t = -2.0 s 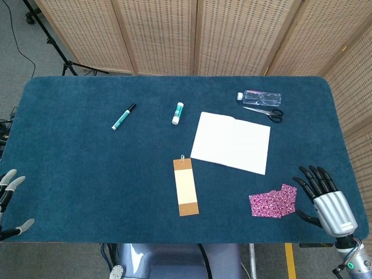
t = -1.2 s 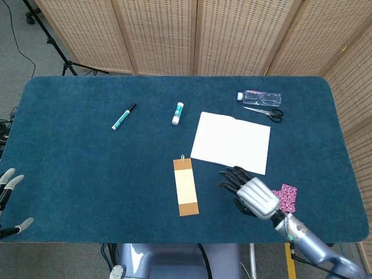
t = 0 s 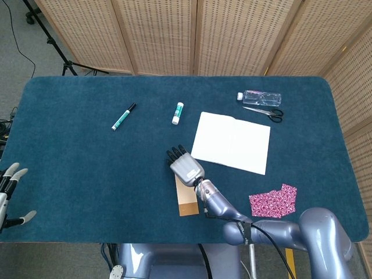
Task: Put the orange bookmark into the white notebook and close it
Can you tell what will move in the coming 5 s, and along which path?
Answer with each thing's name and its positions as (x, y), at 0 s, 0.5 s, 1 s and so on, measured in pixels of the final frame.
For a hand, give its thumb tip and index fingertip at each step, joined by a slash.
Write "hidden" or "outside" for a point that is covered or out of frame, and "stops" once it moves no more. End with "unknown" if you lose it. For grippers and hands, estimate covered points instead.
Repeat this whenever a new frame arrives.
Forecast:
orange bookmark: (185, 187) (186, 187) (188, 187) (195, 190) (207, 194) (216, 198) (219, 199) stops
left robot hand: (35, 212)/(27, 170) (37, 212)/(29, 170) (38, 212)/(31, 170) (39, 213)/(32, 171) (41, 215)/(35, 173) (42, 216)/(37, 174) stops
right robot hand: (176, 173)/(166, 160) (177, 172)/(169, 161) (180, 170)/(176, 161) (194, 175)/(190, 163) (214, 180)/(210, 169) (228, 186)/(222, 174) (231, 191)/(224, 177) (226, 196)/(212, 176) (226, 208)/(206, 187) stops

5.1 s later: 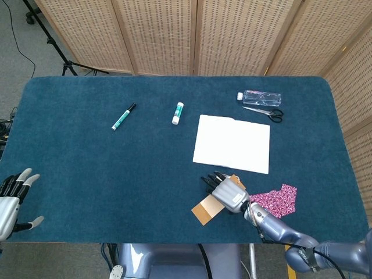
orange bookmark: (219, 199) (219, 199) (219, 200) (220, 201) (220, 193) (223, 154) (229, 116) (239, 130) (243, 142) (256, 139) (253, 142)
left robot hand: (43, 217)/(39, 176) (44, 217)/(40, 176) (44, 217)/(40, 176) (44, 217)/(40, 176) (44, 217)/(40, 175) (45, 216)/(41, 174) (47, 212)/(43, 172) (50, 210)/(47, 171) (50, 211)/(48, 172) (52, 211)/(50, 172) (53, 212)/(51, 173)
right robot hand: (226, 210)/(207, 189) (227, 210)/(209, 191) (226, 210)/(208, 190) (225, 209)/(209, 190) (224, 201)/(208, 182) (224, 160)/(208, 145) (227, 123)/(211, 106) (233, 137)/(214, 115) (238, 147)/(217, 130) (249, 145)/(228, 128) (248, 148)/(228, 133)

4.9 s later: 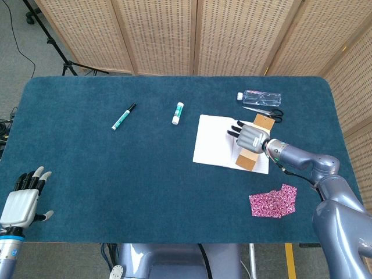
orange bookmark: (256, 142) (241, 141) (240, 138) (246, 143) (249, 146) (249, 146) (249, 146) (249, 146) (249, 146) (249, 146) (246, 146)
right robot hand: (249, 148)/(227, 132) (244, 148)/(231, 139) (246, 146)/(231, 135) (261, 142)/(251, 133) (267, 141)/(258, 133) (262, 146)/(250, 135) (260, 150)/(248, 132) (259, 151)/(249, 133) (266, 151)/(257, 133) (262, 152)/(254, 135) (258, 153)/(249, 136)

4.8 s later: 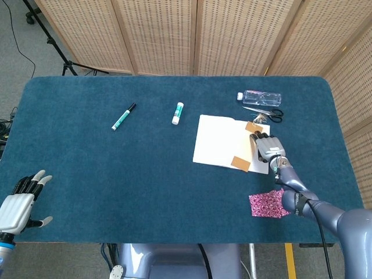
orange bookmark: (248, 146) (244, 146) (240, 145) (238, 145) (237, 145) (237, 145) (238, 144) (240, 144) (245, 145) (245, 145) (253, 146)
right robot hand: (259, 153)/(251, 136) (255, 153)/(246, 136) (251, 153)/(241, 135) (250, 153)/(240, 135) (247, 155)/(235, 136) (246, 169)/(230, 150) (246, 180)/(229, 162) (248, 184)/(231, 166) (255, 185)/(236, 167) (255, 185)/(237, 167) (261, 185)/(243, 167)

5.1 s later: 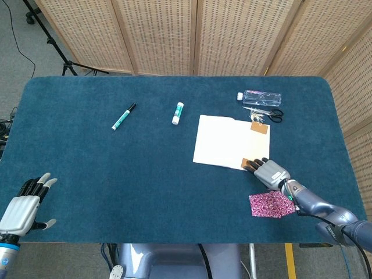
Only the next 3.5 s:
orange bookmark: (255, 146) (248, 145) (240, 145) stops
left robot hand: (56, 220)/(56, 180) (57, 220)/(57, 180) (56, 220)/(58, 180) (57, 220)/(58, 180) (57, 220)/(58, 180) (57, 220)/(58, 180) (57, 220)/(57, 179) (49, 216)/(45, 175)
right robot hand: (263, 185)/(244, 167) (256, 183)/(239, 168) (250, 183)/(234, 169) (249, 183)/(234, 169) (248, 181)/(233, 167) (247, 180)/(232, 166) (244, 178)/(223, 160) (266, 180)/(255, 147)

